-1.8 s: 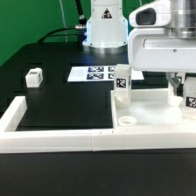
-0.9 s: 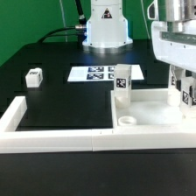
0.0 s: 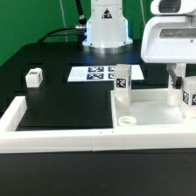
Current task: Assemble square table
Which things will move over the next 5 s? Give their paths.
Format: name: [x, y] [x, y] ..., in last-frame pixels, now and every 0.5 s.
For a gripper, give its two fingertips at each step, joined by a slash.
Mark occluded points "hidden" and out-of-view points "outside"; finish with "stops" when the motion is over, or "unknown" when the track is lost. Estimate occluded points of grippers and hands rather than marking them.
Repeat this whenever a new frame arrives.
gripper: [181, 88]/outside [188, 89]/outside [187, 89]/outside [194, 89]/outside [193, 87]/outside [180, 89]/outside [173, 92]/outside [184, 92]/outside [185, 90]/[193, 96] [188, 89]/[193, 97] [185, 85]/outside

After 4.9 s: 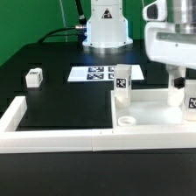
white table leg with tags: [192, 101] [191, 101] [190, 101] [187, 101] [190, 101] [191, 102] [192, 102] [192, 102] [193, 102] [193, 102] [191, 102]
gripper: [181, 89]/outside [175, 90]/outside [170, 94]/outside [178, 93]/[194, 94] [184, 92]/[194, 96] [192, 91]/[194, 97] [186, 91]/outside [178, 95]/outside [183, 96]/outside [189, 96]/outside [192, 95]/outside

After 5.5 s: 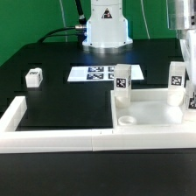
gripper: outside [193, 93]/outside [182, 95]/outside [171, 95]/outside [182, 95]/outside [183, 94]/outside [188, 93]/[191, 98] [189, 93]/[188, 99] [188, 90]/[184, 101] [166, 61]/[167, 69] [167, 63]/[168, 72]

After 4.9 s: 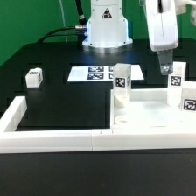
gripper: [167, 63]/[168, 71] [137, 60]/[144, 67] [121, 58]/[140, 61] [87, 60]/[115, 58] [50, 65]/[81, 63] [44, 67]/[75, 63] [22, 70]/[50, 68] [24, 75]/[51, 71] [18, 74]/[44, 69] [15, 78]/[40, 74] [18, 78]/[42, 74]

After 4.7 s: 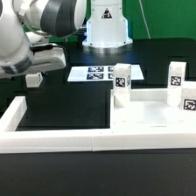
white table leg with tags: [34, 77] [34, 77] [35, 77] [35, 77] [41, 67] [46, 59] [57, 52] [68, 45] [83, 46] [100, 52] [118, 58]
gripper: [15, 78]/[41, 74] [22, 77]/[46, 73] [28, 76]/[39, 74] [28, 76]/[39, 74] [33, 57]/[44, 54] [38, 56]/[50, 55] [58, 32]/[73, 30] [59, 34]/[74, 33] [56, 29]/[73, 30] [51, 34]/[68, 37] [109, 44]/[127, 44]

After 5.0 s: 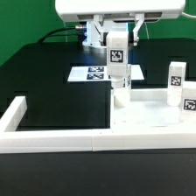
white table leg with tags: [118, 58] [114, 71] [117, 83] [122, 91] [125, 97] [125, 101] [126, 101] [126, 101] [126, 101] [129, 101] [130, 100]
gripper: [109, 44]/[127, 44] [106, 46]/[124, 46] [108, 71]/[126, 70] [117, 80]/[134, 79] [117, 87]/[134, 86] [118, 89]/[135, 88] [111, 90]/[142, 89] [108, 91]/[145, 90] [104, 84]/[143, 81] [123, 83]/[161, 78] [106, 89]/[144, 87]

